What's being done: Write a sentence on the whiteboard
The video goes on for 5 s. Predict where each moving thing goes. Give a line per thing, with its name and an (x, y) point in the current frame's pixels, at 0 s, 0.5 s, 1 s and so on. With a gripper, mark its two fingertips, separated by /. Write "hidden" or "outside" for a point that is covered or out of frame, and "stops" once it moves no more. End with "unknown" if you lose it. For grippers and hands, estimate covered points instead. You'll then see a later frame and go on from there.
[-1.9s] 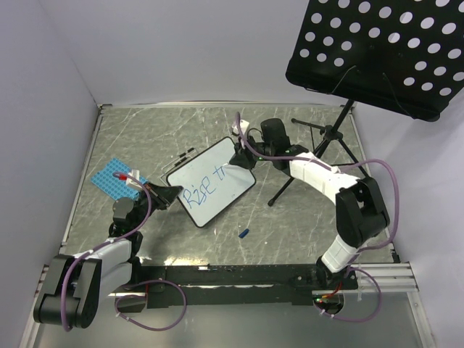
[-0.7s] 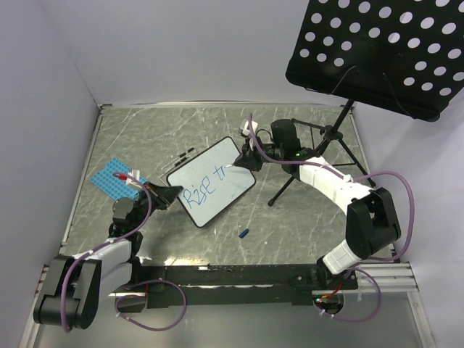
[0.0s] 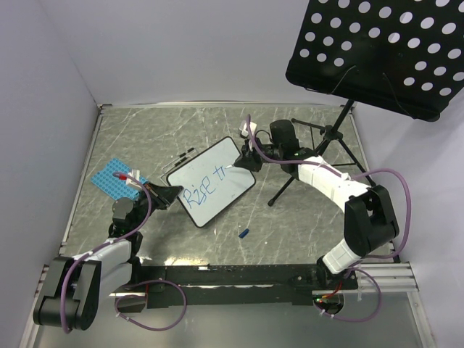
robot's right gripper: (235, 163)/(235, 162) (235, 167)/(235, 165) (234, 162)/(235, 161) (233, 161)/(234, 159) (235, 167)/(236, 165) (236, 166)/(237, 164) (237, 160)/(238, 159) (235, 157)/(236, 155) (236, 160)/(237, 159) (239, 169)/(240, 167) (235, 175)/(236, 173)

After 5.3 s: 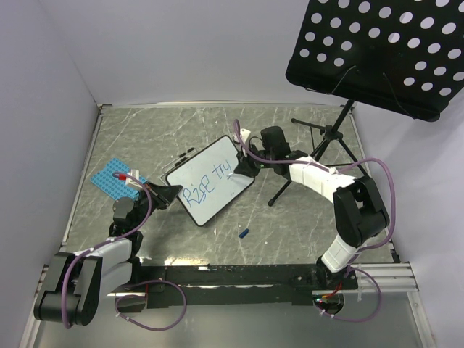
white marker with blue tip: (237, 172) (239, 163) (239, 164) (238, 173) (237, 174) (233, 177) (230, 183) (230, 185) (230, 186) (230, 186) (228, 189)
robot's right gripper: (235, 171)/(236, 169) (239, 161)/(240, 160) (236, 162)/(237, 160) (234, 172)/(235, 171) (234, 173)/(235, 171) (230, 176)/(230, 175) (227, 183)/(227, 181) (227, 184)/(227, 182) stops

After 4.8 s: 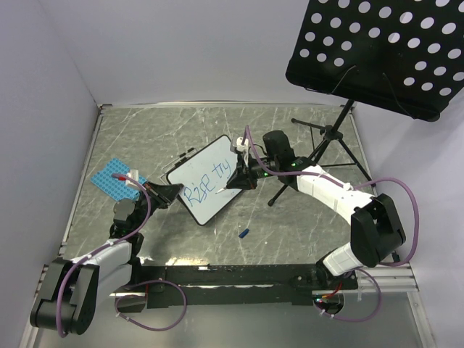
white marker with blue tip: (230, 186) (225, 192) (222, 195) (222, 196) (223, 196) (221, 198) (216, 202) (215, 201) (224, 194) (226, 193) (224, 196)
robot's right gripper: (226, 186)/(226, 184) (222, 191)/(222, 189) (219, 195)/(219, 194) (220, 196)/(220, 195) (220, 196)/(220, 194) (218, 198)/(218, 196) (213, 204)/(213, 202) (212, 199)/(212, 197) (224, 189)/(224, 187) (223, 192)/(223, 190) (221, 195)/(222, 193)

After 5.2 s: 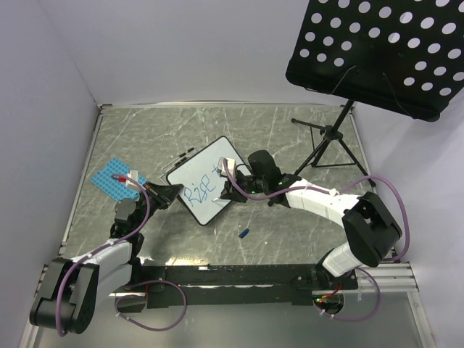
robot's right gripper: (220, 196)/(221, 195) (219, 201)/(219, 199) (221, 203)/(221, 202) (223, 197)/(223, 195) (222, 195)/(222, 193) (223, 197)/(223, 195) (226, 200)/(227, 198) (229, 194)/(229, 192) (228, 192)/(229, 190) stops

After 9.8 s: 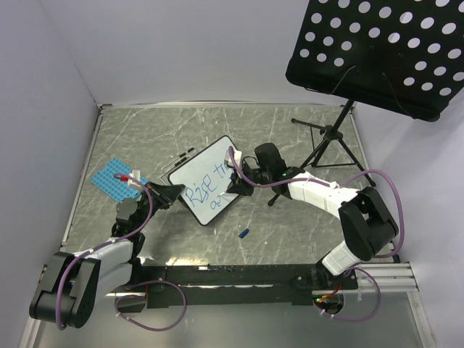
robot's right gripper: (227, 190)/(228, 188) (231, 197)/(231, 195) (230, 202)/(230, 201) (228, 192)/(228, 190) (226, 190)/(227, 188) (225, 191)/(226, 189) (225, 192)/(225, 190) (225, 194)/(226, 192) (226, 195)/(227, 194) (230, 188)/(230, 186) (234, 184)/(235, 182)

